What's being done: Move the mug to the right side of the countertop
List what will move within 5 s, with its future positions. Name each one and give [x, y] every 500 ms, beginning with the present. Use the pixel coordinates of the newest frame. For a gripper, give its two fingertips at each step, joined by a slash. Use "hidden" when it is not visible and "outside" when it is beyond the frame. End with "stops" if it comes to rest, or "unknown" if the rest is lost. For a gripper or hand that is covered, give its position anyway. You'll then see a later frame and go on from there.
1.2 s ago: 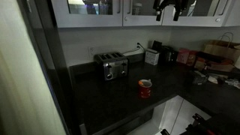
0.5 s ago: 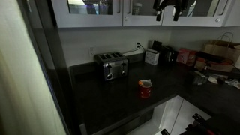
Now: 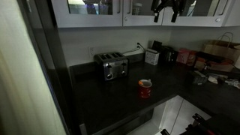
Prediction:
red mug: [145, 89] [145, 89] [145, 89] [145, 89] [145, 89] [145, 89] [145, 89] [145, 89] [146, 88] [153, 85] [156, 80]
gripper: [171, 22]/[155, 22] [167, 45]/[151, 44] [165, 67]/[151, 63] [168, 82]/[154, 79] [166, 82]/[153, 79] [162, 84]/[149, 81] [156, 91]/[145, 88] [152, 91]/[148, 90] [150, 90]/[149, 90] [158, 88]/[157, 88] [161, 83]/[160, 82]

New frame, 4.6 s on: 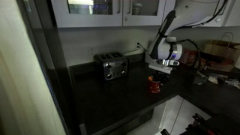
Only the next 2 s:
red mug: [155, 84] [156, 79] stops
gripper: [160, 87]/[159, 86] [160, 82]/[160, 82] [159, 82]/[159, 82] [161, 81]/[157, 78] [162, 73]/[152, 69]

